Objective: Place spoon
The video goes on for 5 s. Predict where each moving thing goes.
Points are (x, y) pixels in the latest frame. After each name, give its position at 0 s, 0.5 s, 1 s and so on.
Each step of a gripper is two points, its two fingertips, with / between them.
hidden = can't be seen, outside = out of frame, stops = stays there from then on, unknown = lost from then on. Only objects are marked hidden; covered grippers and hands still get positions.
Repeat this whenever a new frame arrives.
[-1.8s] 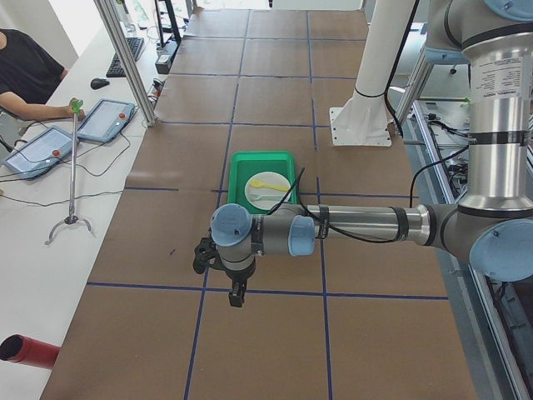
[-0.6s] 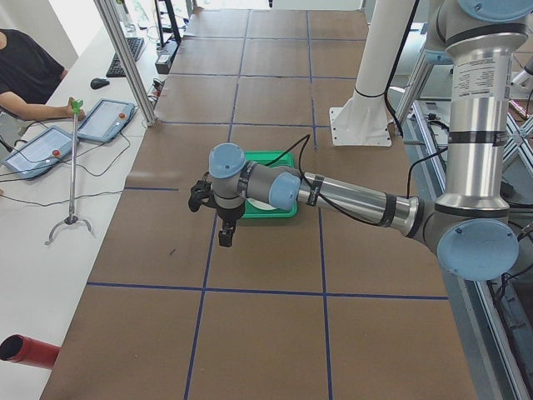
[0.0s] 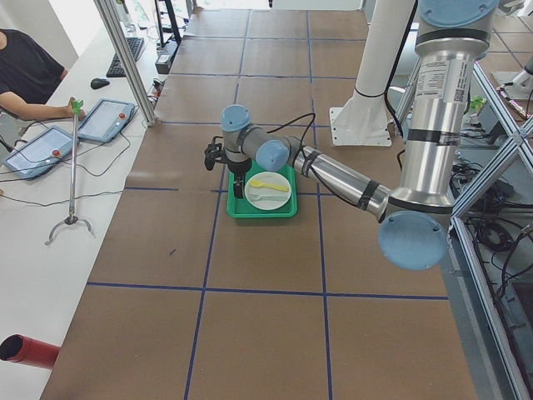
yellow plastic spoon: (268, 185) (268, 185) (268, 185) (268, 185) (268, 185) (268, 185) (268, 185) (264, 176) (258, 165) (255, 156) (259, 157)
black robot gripper: (238, 198)/(239, 194) (250, 195)/(250, 190) (261, 191)/(262, 186) (265, 190)/(265, 185) (266, 189)/(266, 185) (266, 189)/(266, 185) (266, 188)/(266, 185) (262, 178)/(262, 176) (258, 167)/(258, 165) (254, 158)/(254, 156) (258, 159)/(258, 157)

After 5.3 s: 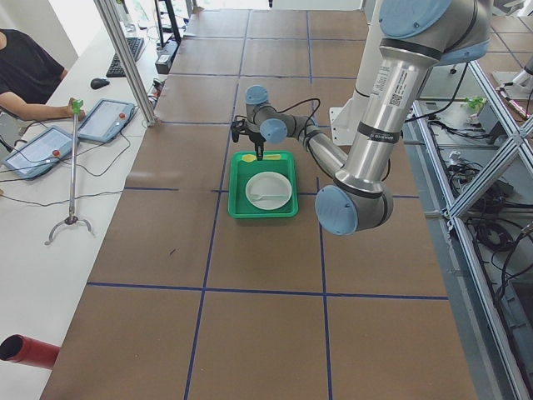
black robot gripper: (260, 160)/(260, 157) (265, 164)/(265, 161) (267, 165)/(267, 162) (263, 163)/(264, 159) (256, 157)/(256, 153) (248, 151)/(249, 147) (236, 169)/(236, 165) (217, 215)/(218, 211) (223, 253)/(224, 249) (235, 290)/(236, 285) (245, 316)/(245, 310)

